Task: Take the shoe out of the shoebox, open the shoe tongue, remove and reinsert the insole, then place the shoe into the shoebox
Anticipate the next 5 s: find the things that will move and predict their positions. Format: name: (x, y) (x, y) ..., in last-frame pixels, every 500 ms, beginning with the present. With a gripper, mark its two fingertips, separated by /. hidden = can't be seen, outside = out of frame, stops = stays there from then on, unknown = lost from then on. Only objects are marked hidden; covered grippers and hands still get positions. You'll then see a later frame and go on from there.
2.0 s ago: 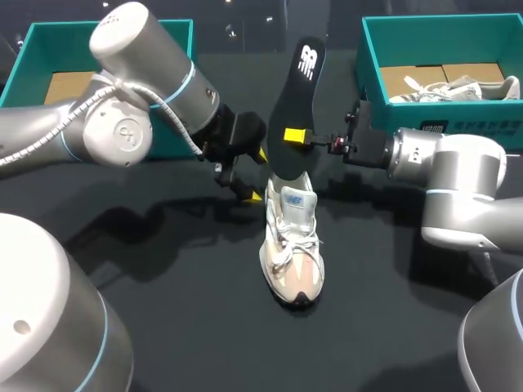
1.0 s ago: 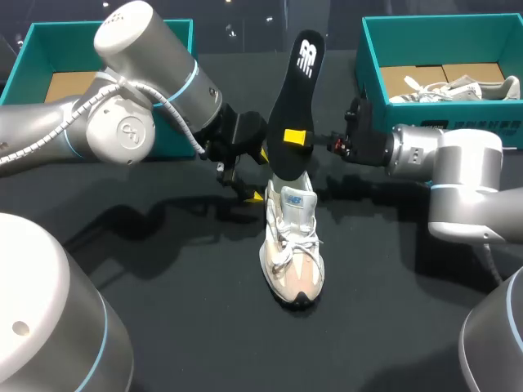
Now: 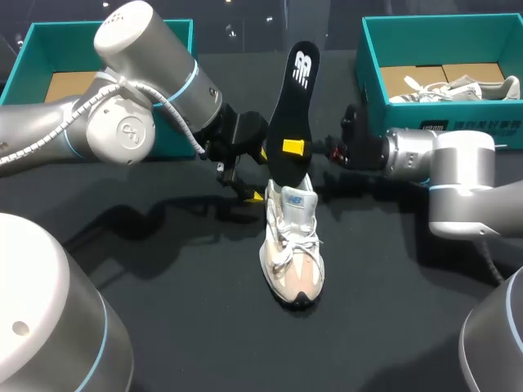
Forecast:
black insole: (293, 118) (295, 127) (294, 142) (292, 154) (291, 156) (291, 154) (291, 155) (292, 161) (294, 183) (293, 183) (294, 195)
robot's right gripper: (283, 147)/(283, 146) (285, 156)/(285, 155) (283, 171)/(283, 171) (285, 187)/(285, 187) (282, 186)/(282, 184) (281, 181)/(281, 178) (280, 166)/(280, 162) (281, 168)/(281, 167) (282, 188)/(283, 187) (282, 168)/(283, 165) (285, 183)/(285, 183)

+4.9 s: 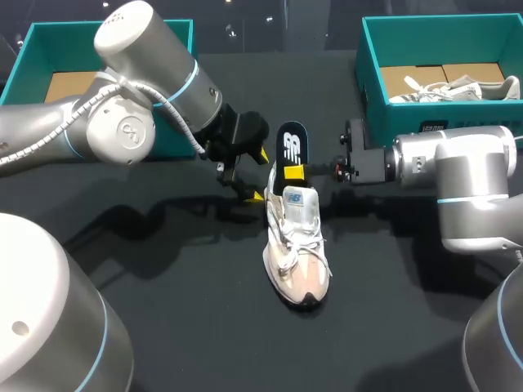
black insole: (294, 192) (293, 207) (294, 207) (295, 217) (295, 225) (296, 229) stops
robot's left gripper: (263, 167)/(259, 200) (263, 167)/(259, 200) (263, 167)/(259, 200) (263, 167)/(259, 200) (263, 167)/(259, 200) (263, 167)/(259, 200) (263, 167)/(259, 200) (263, 167)/(259, 200) (259, 161)/(254, 194) (231, 151)/(221, 184) (198, 132)/(180, 162)
robot's right gripper: (284, 176)/(284, 176) (281, 186)/(281, 184) (284, 169)/(284, 169) (284, 187)/(284, 187) (285, 168)/(286, 167) (284, 186)/(284, 186) (288, 172)/(289, 170) (289, 178)/(289, 178) (303, 174)/(306, 172) (326, 164)/(333, 164) (337, 150)/(339, 150)

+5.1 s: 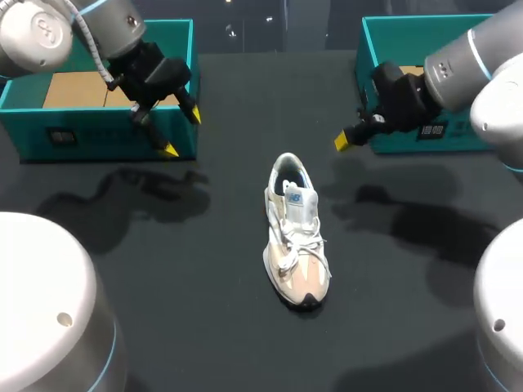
robot's left gripper: (194, 127)/(175, 156) (189, 124)/(166, 152) (175, 108)/(146, 134) stops
robot's right gripper: (336, 148)/(336, 148) (325, 146)/(325, 146) (298, 161)/(298, 161) (287, 165)/(288, 165) (288, 175)/(288, 175) (287, 188)/(287, 188) (297, 187)/(297, 187) (299, 200)/(299, 200) (291, 190)/(291, 190) (291, 193)/(304, 192) (279, 199)/(303, 196)

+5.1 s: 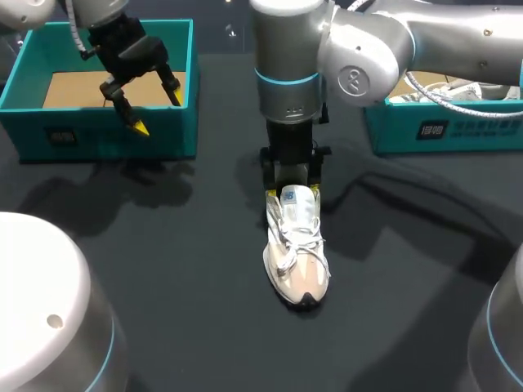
robot's right gripper: (276, 200)/(306, 196) (271, 202)/(313, 197) (273, 204)/(316, 199) (274, 204)/(314, 201) (273, 205)/(316, 202) (278, 208)/(318, 205) (301, 218)/(321, 217) (300, 212)/(312, 210) (284, 202)/(292, 201) (284, 201)/(295, 199) (293, 208)/(304, 207)

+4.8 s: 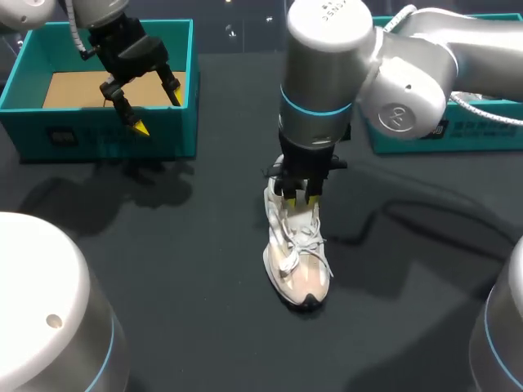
black insole: hidden hidden hidden (296, 234) (296, 234) (296, 234) (296, 234) (296, 234) (299, 231) (308, 215) (318, 198)
white and beige sneaker: (296, 233) (296, 233) (296, 233) (296, 233) (296, 233) (296, 233) (296, 233) (296, 233) (299, 230) (308, 214) (318, 198)
robot's right gripper: (292, 205)/(304, 204) (281, 199)/(295, 195) (281, 181)/(303, 162) (286, 183)/(297, 152) (282, 174)/(286, 139) (284, 179)/(284, 145) (284, 186)/(283, 155) (283, 186)/(282, 164) (284, 184)/(284, 178) (294, 165)/(293, 159) (306, 143)/(305, 137)

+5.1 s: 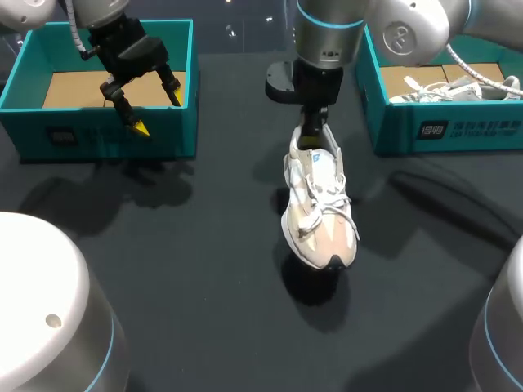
black insole: (320, 195) (371, 144) (402, 100) (427, 57) hidden hidden hidden hidden hidden hidden hidden
white and beige sneaker: (320, 194) (371, 142) (402, 98) (427, 55) (428, 30) (491, 12) (494, 14) (487, 15) (476, 16) (467, 19) (462, 27)
robot's right gripper: (306, 142)/(306, 136) (360, 79)/(359, 72) (379, 56)/(378, 49) (415, 4)/outside outside outside outside outside outside outside outside

